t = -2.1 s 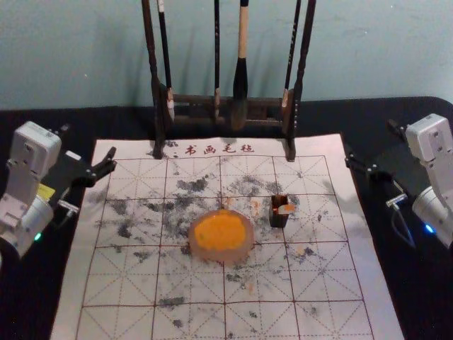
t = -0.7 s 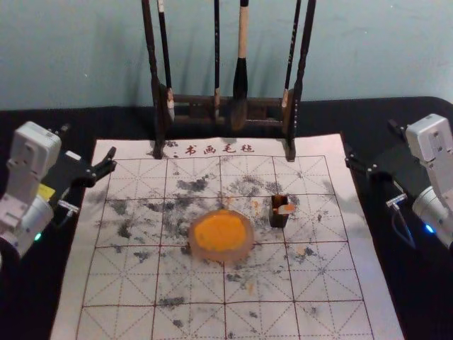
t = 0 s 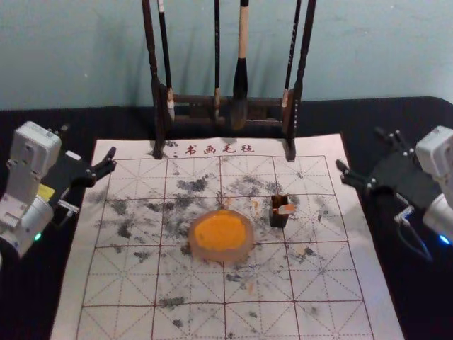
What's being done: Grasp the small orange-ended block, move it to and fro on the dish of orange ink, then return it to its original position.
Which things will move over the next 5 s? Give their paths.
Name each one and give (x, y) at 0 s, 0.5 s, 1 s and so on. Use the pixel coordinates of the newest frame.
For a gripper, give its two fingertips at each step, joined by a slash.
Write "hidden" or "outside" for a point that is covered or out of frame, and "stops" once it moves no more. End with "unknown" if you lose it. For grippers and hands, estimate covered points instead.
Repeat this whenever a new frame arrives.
small orange-ended block: (282, 213) (282, 213) (282, 213) (282, 213) (282, 213) (282, 213) (282, 213) (282, 213) (283, 213) (284, 211) (285, 197)
robot's right gripper: (339, 160)/(376, 130) (321, 219)/(345, 177) (299, 223)/(316, 178) (286, 219)/(298, 174) (278, 227)/(288, 182) (275, 231)/(284, 186) (275, 230)/(283, 185) (275, 222)/(281, 191) (279, 212)/(281, 201) (280, 210)/(281, 203) (284, 196)/(286, 189)

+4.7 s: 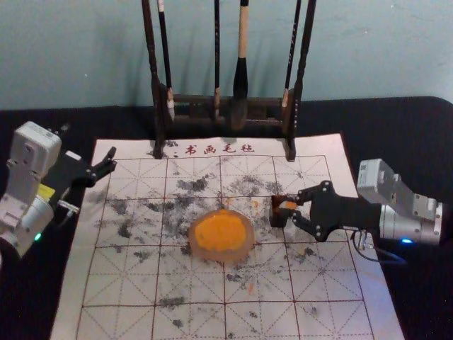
small orange-ended block: (284, 210) (286, 189) (281, 173) (251, 178) (236, 198) (232, 203) (228, 208) (225, 211) (225, 212) (226, 215) (223, 220)
robot's right gripper: (280, 207)/(282, 201) (287, 190)/(289, 184) (283, 164)/(285, 157) (245, 172)/(247, 166) (231, 194)/(233, 188) (227, 203)/(228, 197) (223, 202)/(224, 197) (218, 204)/(219, 198) (219, 204)/(220, 198) (225, 208)/(226, 202) (223, 220)/(224, 214)

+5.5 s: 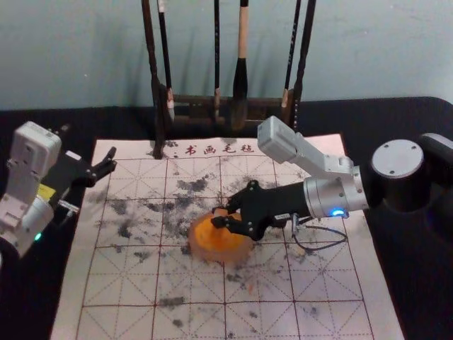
small orange-ended block: (219, 225) (222, 216) (228, 216) (227, 226) (217, 225) (217, 219) (224, 223) (231, 226) (227, 230) (218, 225) (221, 217)
robot's right gripper: (212, 218)/(213, 212) (213, 205)/(214, 199) (225, 208)/(226, 202) (223, 223)/(223, 217) (209, 220)/(209, 214) (212, 207)/(213, 201) (225, 209)/(226, 203) (231, 215)/(232, 209) (221, 226)/(222, 219) (210, 219)/(211, 213) (215, 208)/(216, 202)

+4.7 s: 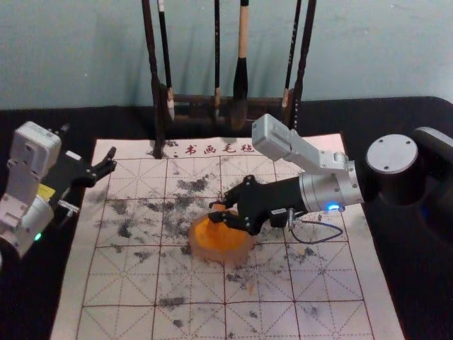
small orange-ended block: (216, 220) (224, 215) (228, 201) (246, 174) (273, 172) (289, 186) (291, 190) (289, 192) (288, 193) (285, 198) (283, 202)
robot's right gripper: (210, 213)/(210, 207) (220, 207)/(221, 201) (222, 201)/(223, 195) (236, 163)/(239, 157) (272, 156)/(276, 152) (288, 178)/(293, 175) (290, 180)/(294, 176) (288, 183)/(293, 179) (286, 183)/(291, 180) (281, 190)/(286, 186) (279, 193)/(284, 190)

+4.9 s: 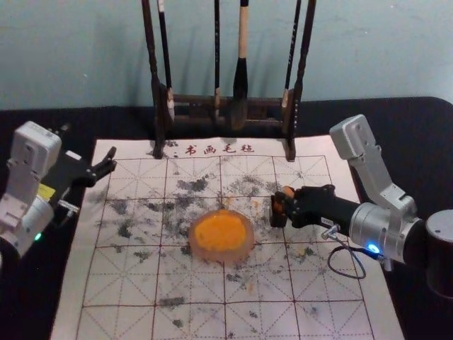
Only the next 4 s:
robot's right gripper: (279, 193)/(284, 189) (280, 195)/(285, 192) (276, 196)/(287, 189) (268, 201)/(294, 183) (267, 182)/(302, 157) (312, 166)/(354, 144) (313, 176)/(355, 155) stops

